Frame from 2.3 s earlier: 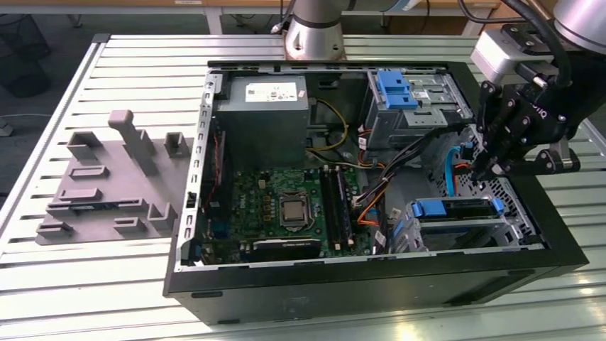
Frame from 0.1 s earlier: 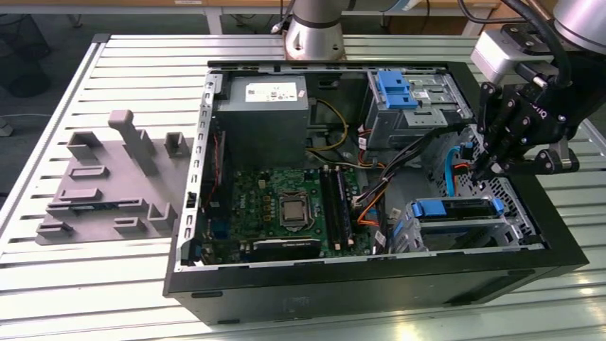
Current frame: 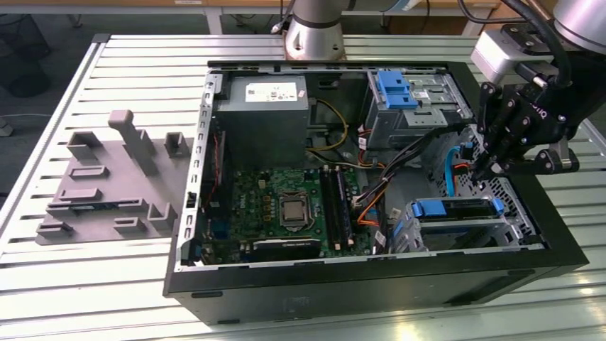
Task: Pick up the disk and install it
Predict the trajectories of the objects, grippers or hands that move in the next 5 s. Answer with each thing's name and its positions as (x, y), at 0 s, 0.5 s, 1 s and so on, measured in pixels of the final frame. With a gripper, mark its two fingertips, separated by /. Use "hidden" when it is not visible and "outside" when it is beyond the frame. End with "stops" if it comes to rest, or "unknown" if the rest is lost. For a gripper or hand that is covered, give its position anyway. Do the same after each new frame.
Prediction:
gripper: (482, 172)/(485, 176) (481, 172)/(483, 176) (483, 178)/(486, 182) (484, 182)/(487, 186) (483, 184)/(485, 188) (483, 185)/(485, 190) (481, 187)/(483, 191) (480, 188)/(482, 192) (480, 190)/(482, 194) stops

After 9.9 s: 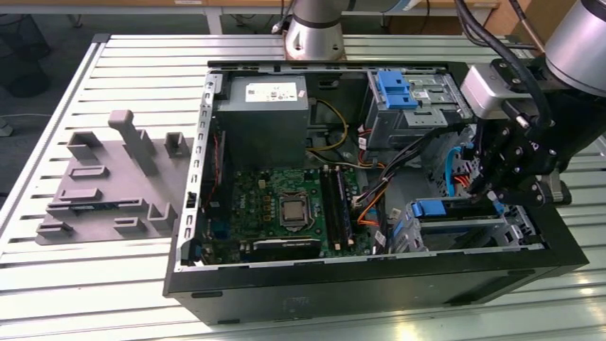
gripper: (478, 192)/(483, 202) (481, 189)/(486, 199) (483, 193)/(484, 194) (484, 193)/(484, 194) (485, 192)/(485, 192) (485, 192)/(485, 192) (482, 192)/(482, 192) (481, 192)/(482, 192) (482, 191)/(482, 192) (485, 187)/(486, 188) (478, 188)/(478, 188)

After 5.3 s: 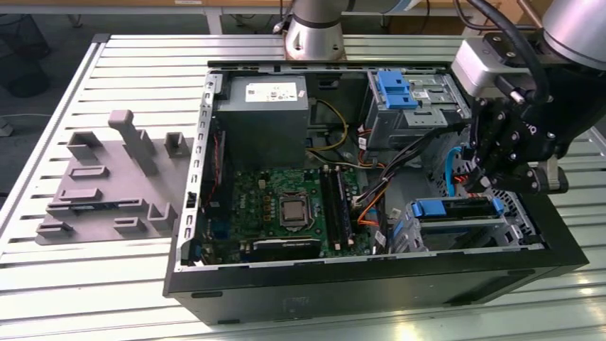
gripper: (474, 188)/(474, 188) (475, 185)/(475, 185) (480, 178)/(481, 178) (480, 173)/(481, 174) (483, 165)/(483, 166) (479, 155)/(479, 156) (473, 145)/(474, 146) (472, 144)/(473, 144) (470, 141)/(472, 144) (469, 141)/(473, 146) (469, 144)/(475, 153)

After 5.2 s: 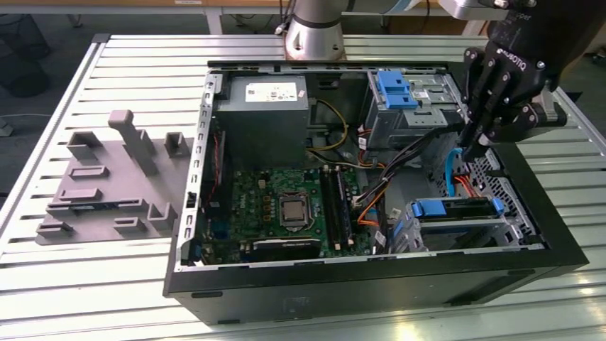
gripper: (468, 146)/(474, 155) (467, 150)/(473, 158) (470, 157)/(473, 161) (469, 159)/(472, 163) (465, 154)/(467, 158) (465, 154)/(467, 158) (465, 154)/(467, 158) (465, 158)/(467, 162) (465, 165)/(467, 169) (463, 167)/(465, 170) (461, 167)/(463, 171)

